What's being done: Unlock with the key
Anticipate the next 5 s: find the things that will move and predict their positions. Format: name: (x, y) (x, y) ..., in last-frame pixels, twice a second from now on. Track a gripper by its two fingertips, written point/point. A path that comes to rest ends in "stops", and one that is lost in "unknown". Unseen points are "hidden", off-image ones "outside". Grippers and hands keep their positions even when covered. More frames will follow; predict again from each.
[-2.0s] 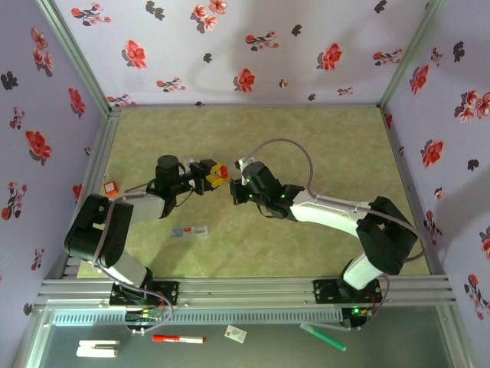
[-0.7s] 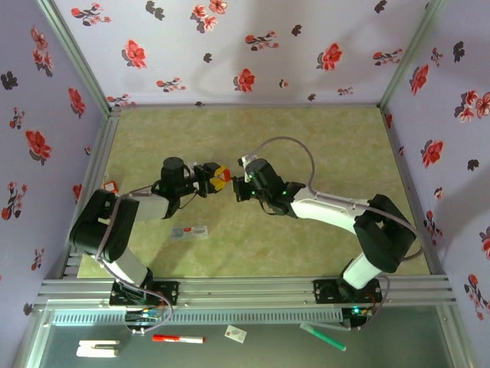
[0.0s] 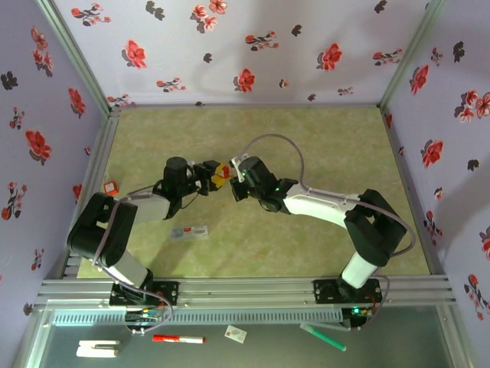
red padlock: (224, 172) (224, 169) (229, 171) (235, 173) (235, 171) (237, 176) (238, 177) (238, 184) (239, 189) (240, 199) (240, 205)
small key with ring: (232, 179) (234, 177) (237, 180) (242, 182) (243, 180) (243, 185) (244, 186) (244, 193) (245, 199) (246, 209) (247, 214)
robot's left gripper: (226, 175)/(225, 167) (226, 174)/(226, 165) (230, 176)/(232, 168) (236, 174)/(238, 167) (236, 175)/(238, 168) (239, 180)/(242, 172) (238, 180)/(241, 173) (241, 190)/(244, 182) (241, 195)/(244, 187) (241, 201)/(244, 193) (239, 208)/(243, 200)
robot's right gripper: (234, 180)/(235, 179) (234, 178)/(235, 178) (237, 183)/(238, 183) (243, 181)/(244, 181) (242, 182)/(242, 182) (244, 188)/(245, 188) (243, 188)/(243, 188) (241, 192)/(243, 192) (240, 197)/(245, 196) (242, 199)/(249, 197) (248, 200)/(257, 199)

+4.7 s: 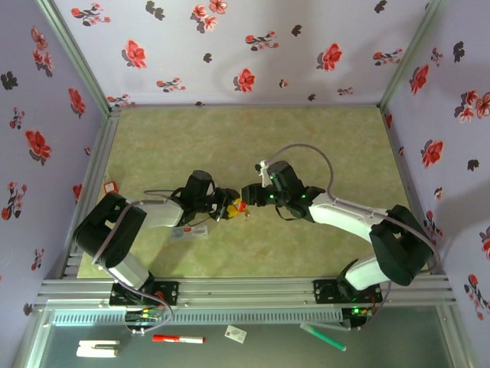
red padlock: (240, 205) (240, 204) (240, 204) (240, 204) (240, 203) (241, 199) (243, 191) (243, 189) (246, 181) (242, 163) (238, 163)
small key with ring: (247, 214) (247, 214) (247, 213) (247, 213) (247, 213) (247, 209) (250, 199) (250, 197) (251, 190) (249, 172) (243, 175)
robot's left gripper: (240, 208)/(243, 200) (239, 207)/(242, 200) (239, 207)/(242, 200) (239, 207)/(242, 200) (239, 207)/(243, 200) (240, 204)/(245, 197) (243, 195)/(247, 188) (242, 194)/(245, 186) (247, 184)/(249, 176) (244, 167)/(245, 160) (238, 153)/(238, 148)
robot's right gripper: (243, 193)/(251, 191) (248, 208)/(256, 207) (247, 210)/(252, 209) (247, 211)/(250, 210) (247, 211)/(247, 211) (248, 208)/(248, 208) (250, 196)/(250, 196) (248, 195)/(248, 195) (250, 184)/(250, 184) (249, 167)/(249, 167) (244, 155)/(244, 155)

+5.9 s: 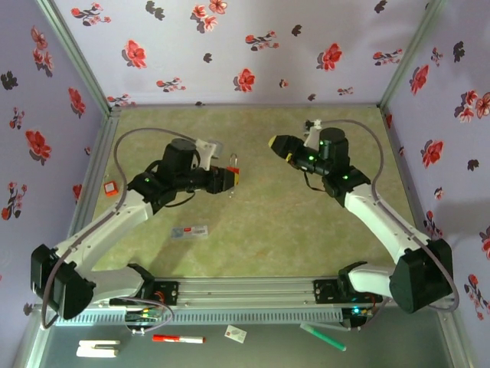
red padlock: (234, 170) (238, 179) (241, 184) (244, 195) (244, 204) (242, 207) (236, 208) (230, 205) (230, 200) stops
small key with ring: (232, 191) (233, 200) (234, 204) hidden (235, 221) (235, 222) (232, 222) (227, 218) stops
robot's left gripper: (229, 175)/(236, 177) (233, 185)/(240, 189) (236, 189)/(244, 193) (240, 196)/(248, 201) (237, 205)/(244, 210) (241, 206)/(249, 210) (234, 209)/(242, 211) (224, 205)/(233, 207) (219, 197)/(240, 198) (190, 132)/(218, 130) (182, 138)/(209, 138)
robot's right gripper: (271, 142)/(278, 148) (247, 166)/(256, 168) (247, 172)/(247, 172) (255, 173)/(258, 175) (278, 160)/(300, 171) (287, 175)/(311, 184) (291, 179)/(315, 187) (294, 182)/(318, 190) (297, 184)/(321, 193) (315, 182)/(343, 192) (349, 190)/(378, 205)

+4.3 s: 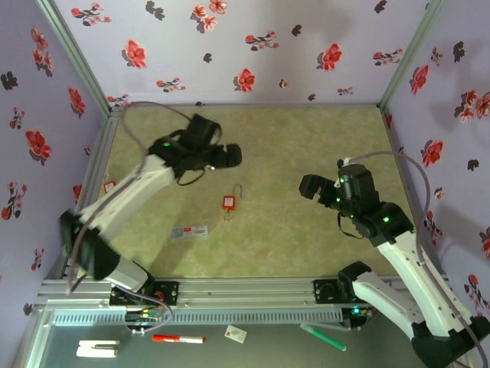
robot's left gripper: (211, 161)/(236, 157) (175, 129)/(203, 130) (190, 144)/(215, 144) (197, 148)/(221, 147) (200, 150)/(223, 148) (201, 152)/(223, 149) (198, 154)/(220, 150) (205, 159)/(224, 151) (240, 170)/(249, 152) (261, 171)/(261, 150) (263, 162)/(259, 144)
robot's right gripper: (305, 182)/(331, 191) (328, 186)/(359, 197) (377, 215)/(394, 232) (390, 233)/(398, 243) (390, 238)/(396, 246) (390, 240)/(393, 244) (391, 241)/(391, 241) (353, 198)/(353, 198) (296, 148)/(296, 148) (270, 147)/(270, 147) (261, 154)/(261, 154)

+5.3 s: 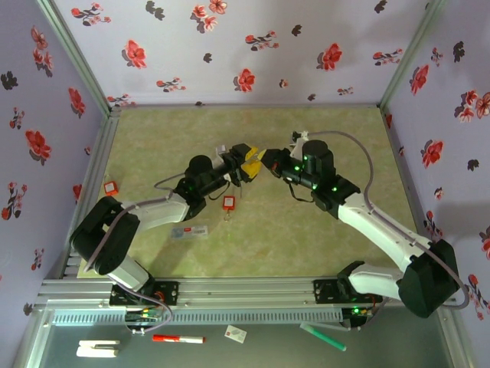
small key with ring: (256, 159) (255, 160) (251, 162) (242, 160) (236, 159) (234, 160) (234, 160) (234, 160) (241, 164) (255, 174) (263, 180)
robot's left gripper: (260, 161)/(257, 148) (254, 158)/(253, 152) (251, 154)/(251, 154) (239, 146)/(239, 145) (234, 148)/(234, 147) (234, 150)/(234, 150) (234, 148)/(234, 147) (234, 147)/(234, 147) (199, 159)/(214, 142) (147, 177)/(169, 160) (115, 189)/(138, 171)
robot's right gripper: (260, 156)/(260, 156) (260, 159)/(260, 159) (258, 161)/(258, 161) (254, 152)/(261, 161) (242, 155)/(244, 163) (236, 158)/(237, 162) (235, 158)/(235, 160) (235, 159)/(235, 159) (244, 162)/(245, 162) (260, 178)/(260, 178) (269, 178)/(270, 179)

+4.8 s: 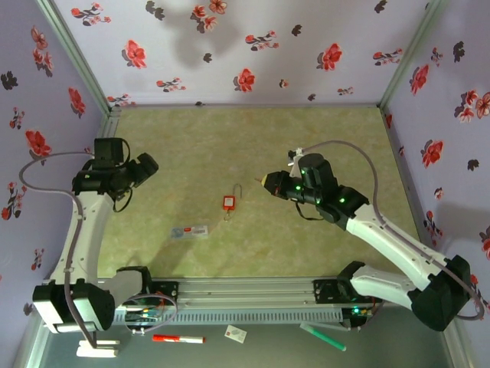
red padlock: hidden (110, 187) (110, 187) (110, 187) (110, 187) (110, 187) (122, 188) (156, 185) (200, 174) (207, 168) (207, 167)
small key with ring: (260, 180) (268, 180) (268, 180) (265, 180) (264, 180) (262, 179) (262, 178) (251, 179) (225, 182) (222, 177) (218, 172)
robot's left gripper: (127, 185)/(150, 166) (102, 191)/(126, 179) (100, 192)/(118, 183) (104, 187)/(119, 181) (102, 191)/(116, 184) (106, 188)/(115, 184) (110, 187)/(118, 183) (155, 187)/(160, 180) (198, 176)/(198, 167) (206, 169)/(205, 160) (207, 170)/(206, 161)
robot's right gripper: (265, 181)/(265, 181) (273, 180)/(274, 181) (273, 180)/(273, 180) (268, 179)/(269, 180) (267, 180)/(268, 180) (265, 178)/(266, 179) (264, 177)/(265, 177) (257, 179)/(258, 180) (230, 181)/(230, 181) (225, 175)/(226, 175) (222, 172)/(223, 172)

